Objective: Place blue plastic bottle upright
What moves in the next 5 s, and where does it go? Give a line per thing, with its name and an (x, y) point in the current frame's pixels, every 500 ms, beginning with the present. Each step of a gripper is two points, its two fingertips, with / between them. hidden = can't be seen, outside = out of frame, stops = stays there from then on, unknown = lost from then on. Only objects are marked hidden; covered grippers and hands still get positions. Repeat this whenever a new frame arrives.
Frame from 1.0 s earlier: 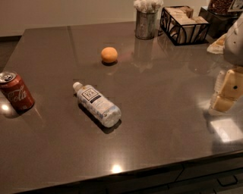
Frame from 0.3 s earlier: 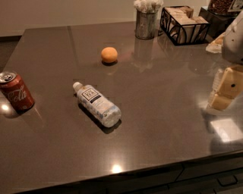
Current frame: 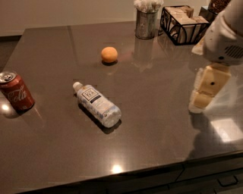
clear plastic bottle with blue and white label: (98, 105) (98, 105) (98, 105) (98, 105) (98, 105) (98, 105) (98, 105) (98, 105) (96, 105) (96, 97) (94, 86)
robot gripper: (194, 111)/(193, 52) (159, 109)/(167, 56) (126, 108)/(139, 61) (102, 110)/(122, 66) (87, 112)/(114, 72) (77, 114)/(111, 77) (67, 116)/(109, 82) (74, 115)/(103, 89) (78, 108)/(96, 92) (78, 99)/(94, 84) (77, 87)/(90, 74)

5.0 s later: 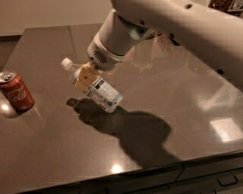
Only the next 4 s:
clear plastic bottle with blue and white label: (94, 86) (90, 77) (88, 71) (89, 68) (92, 66) (96, 68) (98, 70) stops
robot gripper: (77, 87)/(90, 74) (77, 78)/(86, 66) (75, 72)/(83, 60) (78, 70)/(86, 56) (82, 70)/(91, 55) (87, 71)/(95, 56) (89, 73)/(98, 58) (90, 74)/(99, 59) (90, 75)/(99, 59)

